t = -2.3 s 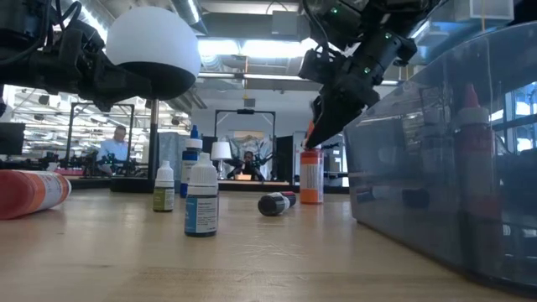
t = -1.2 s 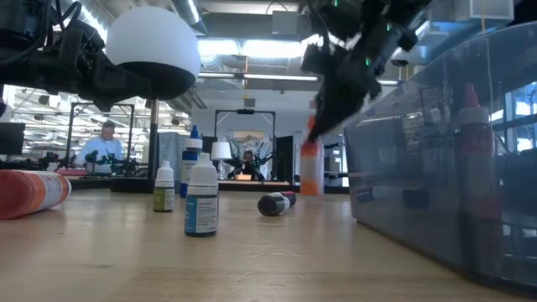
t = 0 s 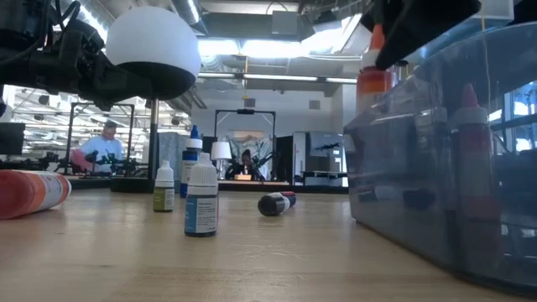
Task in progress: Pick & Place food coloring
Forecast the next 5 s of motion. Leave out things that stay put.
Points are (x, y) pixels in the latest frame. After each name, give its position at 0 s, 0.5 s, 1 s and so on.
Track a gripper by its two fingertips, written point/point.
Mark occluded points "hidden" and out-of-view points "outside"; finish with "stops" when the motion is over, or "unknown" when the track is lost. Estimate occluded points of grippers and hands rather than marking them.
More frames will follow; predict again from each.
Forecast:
orange food coloring bottle: (373, 94) (372, 130) (371, 144) (371, 153) stops
robot's right gripper: (381, 56)/(368, 62) (382, 99)/(367, 99) (385, 99)/(365, 100) (373, 86)/(355, 83) (498, 14)/(469, 32) outside outside outside outside outside outside

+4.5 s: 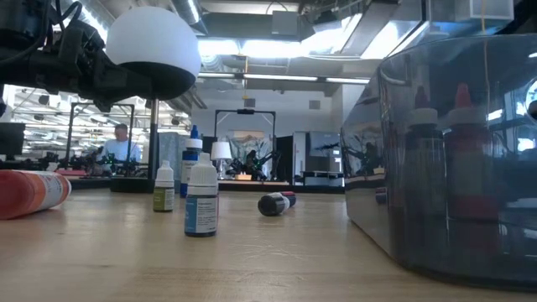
robot's right gripper: outside outside outside outside outside outside outside/(526, 125) outside outside outside outside

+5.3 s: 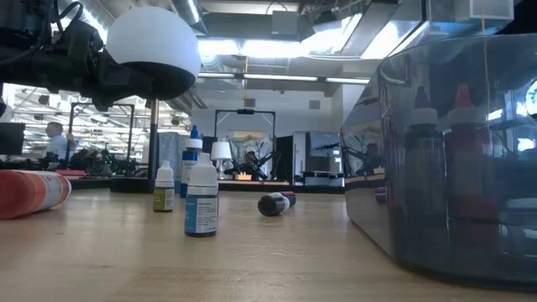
robot's right gripper: outside outside outside outside outside outside outside (499, 55)/(488, 66) (535, 148)/(521, 153) outside outside

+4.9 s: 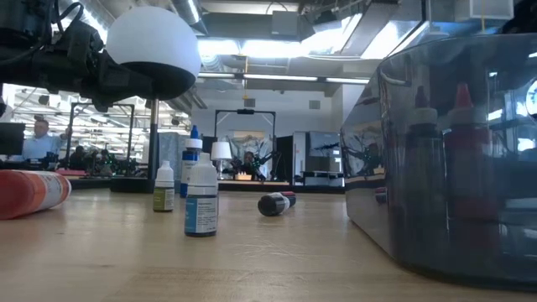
robot's left gripper: (152, 88)/(152, 83) (152, 88)/(152, 83) (152, 88)/(152, 83) (152, 88)/(152, 83) (152, 88)/(152, 83) (152, 87)/(152, 82) (152, 87)/(152, 82) (152, 87)/(152, 82) (152, 87)/(152, 78) (152, 83)/(145, 58) (174, 68)/(168, 49)

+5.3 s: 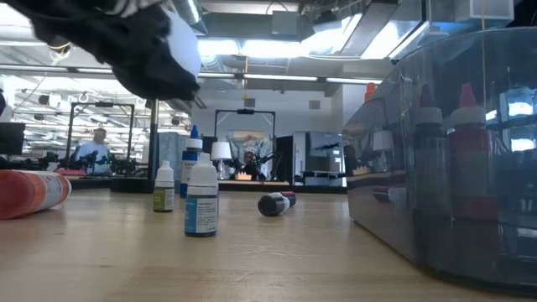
blue food coloring bottle: (192, 166) (192, 166) (192, 166) (191, 166) (215, 142) (267, 100) hidden hidden hidden hidden hidden
robot's left gripper: (197, 99)/(201, 92) (206, 121)/(214, 122) (199, 142)/(207, 144) (202, 148)/(208, 150) (204, 148)/(208, 149) (273, 79)/(277, 72) (364, 73)/(370, 68) (389, 130)/(396, 127) (401, 139)/(410, 135) stops

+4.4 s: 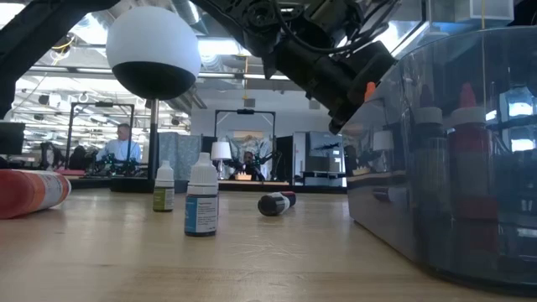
robot's left gripper: (401, 138)/(410, 134) (402, 138)/(412, 133) (392, 122)/(407, 111) (345, 31)/(351, 10) (270, 15)/outside (251, 14)/outside (251, 16)/outside (251, 16)/outside (250, 26)/outside (250, 27)/outside (249, 30)/(237, 3)
robot's right gripper: outside outside outside outside outside outside (397, 23)/(397, 37) (388, 74)/(390, 84) (379, 77)/(381, 93) (377, 104)/(381, 115) (390, 126)/(392, 131)

